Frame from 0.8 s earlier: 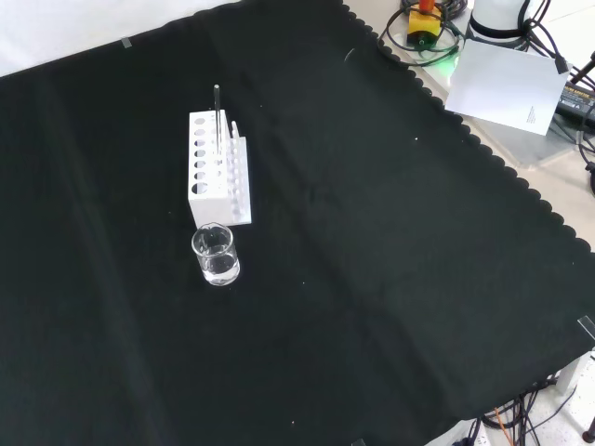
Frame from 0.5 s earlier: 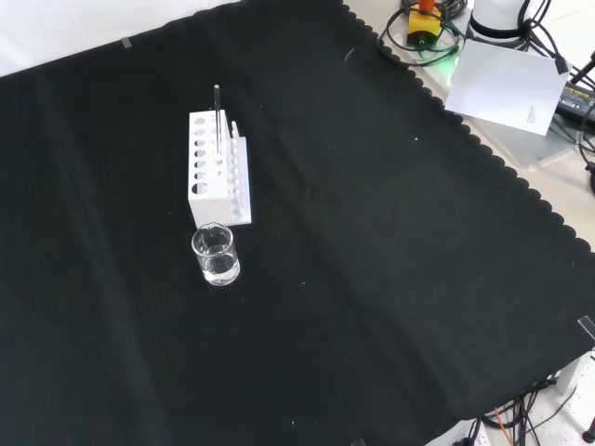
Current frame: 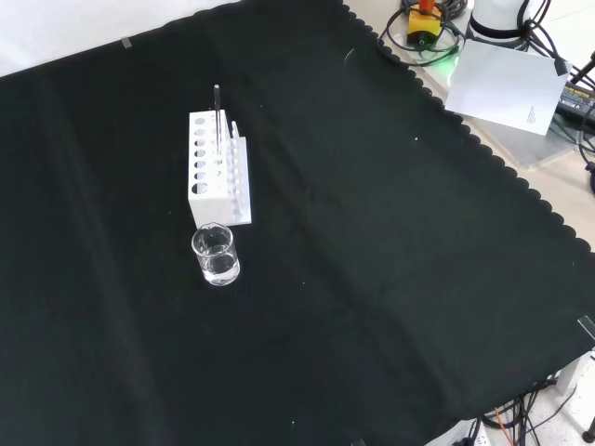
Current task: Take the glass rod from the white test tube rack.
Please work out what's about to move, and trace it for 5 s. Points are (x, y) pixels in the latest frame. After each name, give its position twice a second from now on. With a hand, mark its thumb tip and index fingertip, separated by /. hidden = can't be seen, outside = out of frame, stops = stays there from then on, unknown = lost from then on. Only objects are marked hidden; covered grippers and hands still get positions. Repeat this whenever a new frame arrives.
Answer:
white robot hand: outside outside outside outside outside (190, 11)/(246, 19) (189, 31)/(241, 37) (189, 50)/(236, 54) (190, 69)/(231, 70) (194, 87)/(229, 85) (198, 105)/(226, 100)

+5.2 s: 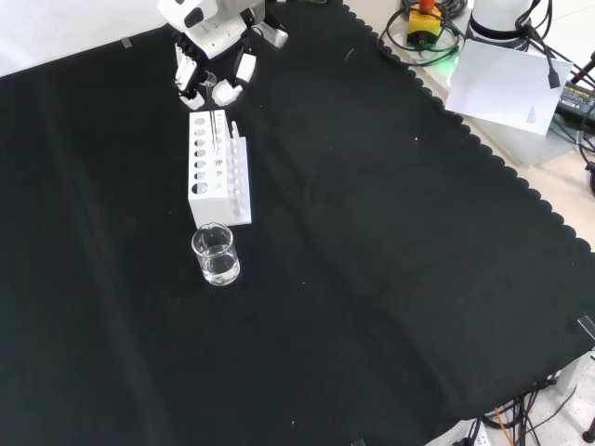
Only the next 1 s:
glass rod: (214, 136) (212, 136) (214, 123)
white robot hand: (196, 104)/(220, 99) (203, 106)/(217, 103) (205, 93)/(221, 93)

